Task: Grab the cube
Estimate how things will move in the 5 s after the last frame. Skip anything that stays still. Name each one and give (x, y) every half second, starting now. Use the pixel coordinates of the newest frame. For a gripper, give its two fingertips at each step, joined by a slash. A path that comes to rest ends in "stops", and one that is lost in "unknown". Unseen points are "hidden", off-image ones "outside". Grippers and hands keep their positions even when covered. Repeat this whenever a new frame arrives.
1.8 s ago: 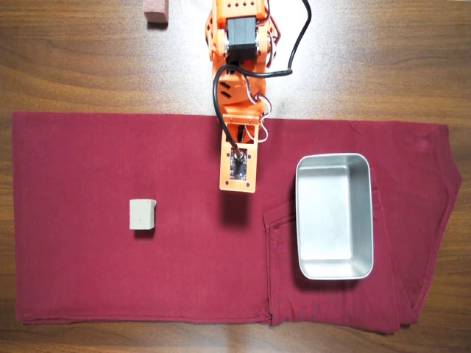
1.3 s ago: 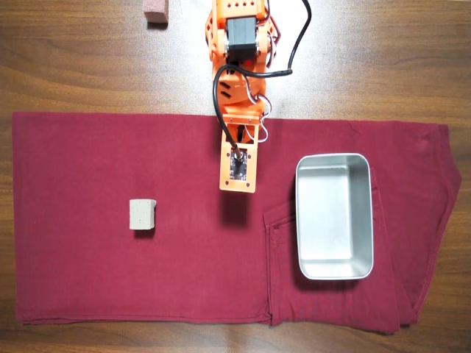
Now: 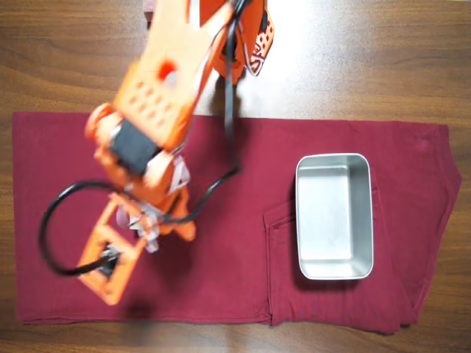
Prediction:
light gray cube: (142, 214) (142, 214) (142, 214) hidden hidden hidden hidden (323, 185) stops
orange robot gripper: (132, 214)/(191, 238) (131, 213)/(172, 227) (129, 211)/(153, 215) (238, 210)/(266, 209) (319, 207)/(348, 201) (290, 192)/(311, 189) (261, 178)/(273, 176) (238, 166)/(244, 166) stops

